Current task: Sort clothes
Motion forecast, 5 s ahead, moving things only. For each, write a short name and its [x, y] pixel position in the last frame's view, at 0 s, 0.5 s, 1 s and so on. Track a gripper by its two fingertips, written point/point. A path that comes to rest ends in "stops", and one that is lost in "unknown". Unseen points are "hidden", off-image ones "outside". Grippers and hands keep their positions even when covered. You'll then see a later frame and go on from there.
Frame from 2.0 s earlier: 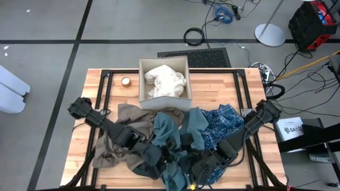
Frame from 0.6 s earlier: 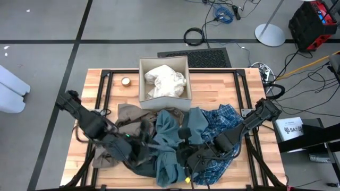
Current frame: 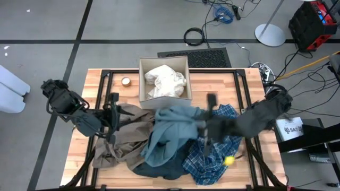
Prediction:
teal shirt: [171, 134] [207, 108] [231, 113] [221, 126] [211, 139] [219, 140] [239, 107] [229, 88] [226, 93] [218, 105] [211, 104]
robot's left gripper: [134, 114]/[134, 120] [142, 115]/[142, 121] [165, 116]/[165, 121] [180, 85]/[180, 90] [207, 83]/[208, 88] [217, 144]/[214, 149] [195, 141]/[191, 145] [162, 106]/[157, 111] [187, 121]/[184, 124] [191, 138]/[189, 141] [180, 100]/[181, 105]
robot's right gripper: [182, 120]/[182, 119] [239, 72]/[240, 70] [265, 66]/[265, 64] [278, 96]/[277, 93] [227, 125]/[226, 122] [242, 99]/[241, 97] [292, 54]/[292, 52] [338, 20]/[338, 18] [277, 41]/[277, 40] [268, 51]/[268, 49] [258, 63]/[257, 62]

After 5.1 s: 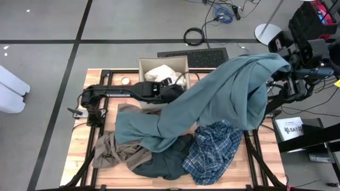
teal shirt: [210, 104] [202, 113] [173, 128] [169, 131] [165, 133] stops
robot's left gripper: [178, 93]/[179, 98] [157, 74]/[159, 78] [125, 64]/[129, 68] [122, 74]/[125, 79] [123, 82]/[125, 87] [121, 86]/[122, 92] stops
robot's right gripper: [258, 63]/[257, 62] [244, 74]/[244, 73] [195, 109]/[195, 107] [166, 121]/[166, 120] [168, 120]/[168, 119] [160, 128]/[160, 127] [159, 139]/[160, 130] [155, 145]/[155, 133] [154, 143]/[155, 133] [157, 138]/[157, 137] [161, 127]/[161, 127]

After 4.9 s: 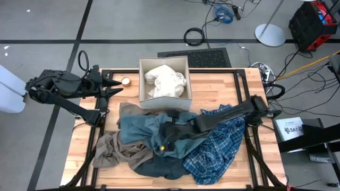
teal shirt: [165, 133] [166, 131] [166, 131] [166, 131] [166, 131] [167, 131] [167, 131] [167, 130] [168, 130] [168, 127] [167, 102]
robot's left gripper: [122, 83]/[123, 89] [132, 115]/[131, 121] [148, 134]/[147, 139] [150, 135]/[148, 141] [152, 133]/[150, 144] [156, 128]/[155, 140] [159, 130]/[158, 140] [159, 136]/[159, 137] [163, 131]/[163, 132] [158, 123]/[158, 123] [146, 83]/[146, 84]
robot's right gripper: [158, 129]/[158, 129] [173, 121]/[173, 120] [177, 120]/[177, 119] [178, 119]/[178, 119] [179, 120]/[179, 119] [179, 121]/[179, 120] [180, 121]/[180, 120] [180, 120]/[180, 120] [181, 120]/[181, 119] [176, 117]/[176, 116] [183, 93]/[183, 92]

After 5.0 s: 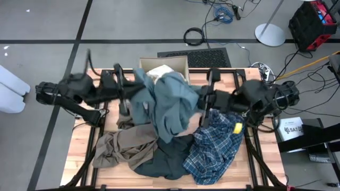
teal shirt: [167, 102] [170, 58] [171, 52] [173, 55] [177, 58] [175, 61] [169, 70] [166, 77] [167, 78] stops
robot's left gripper: [146, 83]/[146, 84] [143, 38]/[143, 39] [159, 45]/[159, 45] [159, 79]/[159, 79] [157, 82]/[158, 83] [151, 65]/[155, 71] [128, 48]/[132, 54] [121, 51]/[125, 58] stops
robot's right gripper: [183, 93]/[183, 92] [190, 36]/[190, 35] [183, 21]/[183, 21] [183, 24]/[183, 23] [191, 25]/[191, 25] [187, 25]/[187, 24] [166, 38]/[166, 38] [160, 71]/[160, 70] [166, 97]/[166, 97] [160, 89]/[160, 88] [164, 96]/[164, 95]

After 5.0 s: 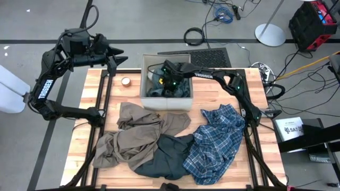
blue plaid shirt: [215, 145] [215, 145] [215, 145] [215, 145] [215, 145] [215, 145] [215, 145] [215, 145] [215, 145] [213, 145] [202, 146]
robot's left gripper: [123, 52]/[127, 58] [123, 52]/[127, 59] [123, 53]/[127, 59] [128, 73]/[129, 80] [136, 105]/[135, 112] [147, 134]/[143, 142] [154, 146]/[150, 154] [159, 146]/[155, 155] [161, 145]/[156, 154] [161, 145]/[156, 154] [163, 141]/[158, 151]
robot's right gripper: [164, 96]/[164, 95] [159, 90]/[160, 85] [163, 77]/[164, 68] [174, 91]/[174, 82] [186, 131]/[184, 119] [191, 147]/[194, 136] [180, 149]/[182, 138] [191, 140]/[195, 130] [202, 135]/[208, 127] [203, 141]/[203, 141] [208, 134]/[208, 134]

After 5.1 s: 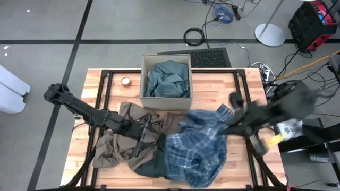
blue plaid shirt: [199, 147] [202, 146] [203, 140] [202, 140] [202, 140] [195, 140] [184, 138] [175, 137] [174, 133] stops
robot's left gripper: [164, 136]/[160, 146] [163, 133]/[160, 144] [167, 122]/[166, 132] [168, 120]/[168, 133] [179, 126]/[177, 139] [184, 134]/[181, 144] [165, 141]/[165, 141] [105, 121]/[105, 122] [107, 103]/[107, 103] [120, 97]/[120, 97] [123, 90]/[123, 91]
robot's right gripper: [217, 131]/[217, 131] [224, 121]/[224, 121] [215, 111]/[215, 111] [214, 111]/[214, 111] [212, 116]/[212, 116] [212, 117]/[212, 117] [216, 126]/[216, 125] [210, 136]/[212, 126] [180, 170]/[180, 158] [161, 161]/[163, 150] [155, 162]/[158, 151]

